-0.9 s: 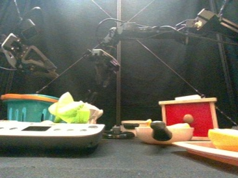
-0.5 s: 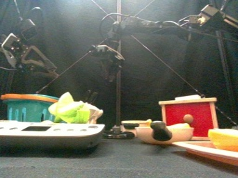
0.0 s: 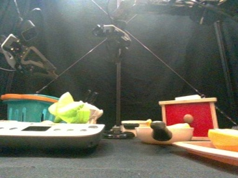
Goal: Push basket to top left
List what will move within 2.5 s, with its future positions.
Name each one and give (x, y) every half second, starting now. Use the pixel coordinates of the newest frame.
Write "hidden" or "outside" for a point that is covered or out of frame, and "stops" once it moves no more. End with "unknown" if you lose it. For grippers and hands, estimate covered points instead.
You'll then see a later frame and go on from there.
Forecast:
robot's left gripper: (50, 69) (51, 67) (59, 59) (53, 81) (53, 89) (54, 101)
robot's right gripper: (113, 53) (130, 33) (150, 50) (167, 58) (169, 54) (169, 54)

